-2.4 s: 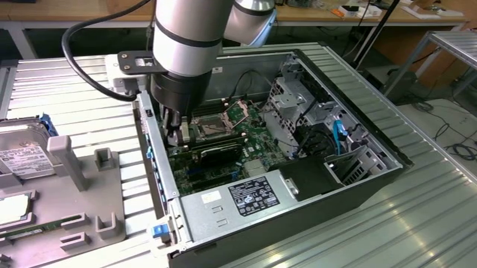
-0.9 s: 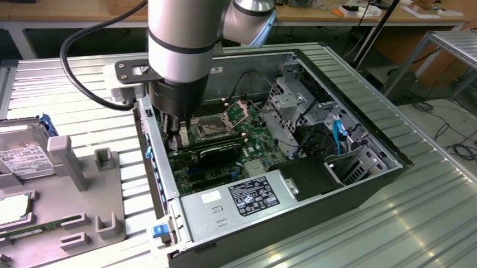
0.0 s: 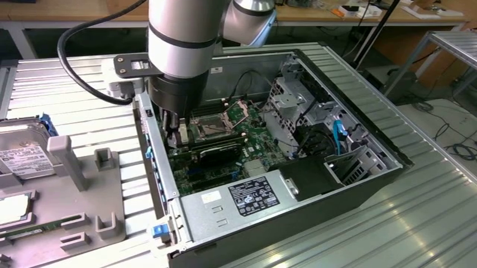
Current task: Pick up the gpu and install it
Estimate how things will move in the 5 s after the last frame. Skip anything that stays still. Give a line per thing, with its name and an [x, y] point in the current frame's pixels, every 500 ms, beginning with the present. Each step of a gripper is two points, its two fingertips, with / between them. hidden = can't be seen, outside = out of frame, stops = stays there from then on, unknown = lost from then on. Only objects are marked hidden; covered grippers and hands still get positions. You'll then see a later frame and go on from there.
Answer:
gripper: [169, 146]/[169, 146] [169, 145]/[169, 146] [168, 145]/[168, 145] [168, 146]/[169, 146] [168, 147]/[168, 147] [168, 148]/[168, 149] [169, 148]/[169, 149] [172, 144]/[172, 145] [179, 142]/[180, 142] [189, 141]/[189, 141] [199, 141]/[199, 141]

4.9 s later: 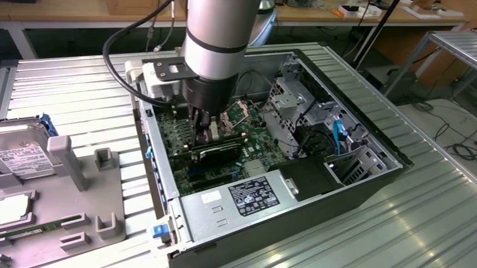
gripper: [198, 141]/[198, 141] [203, 141]/[203, 141] [205, 142]/[205, 142] [209, 146]/[209, 146] [210, 148]/[211, 149] [210, 148]/[210, 149] [207, 147]/[207, 147] [200, 148]/[200, 148] [189, 150]/[189, 150] [183, 148]/[183, 148] [177, 144]/[177, 145]

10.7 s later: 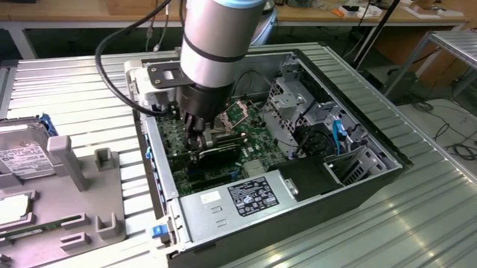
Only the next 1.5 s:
gripper: [189, 145]/[189, 145] [204, 139]/[204, 139] [217, 129]/[218, 130] [230, 125]/[230, 125]

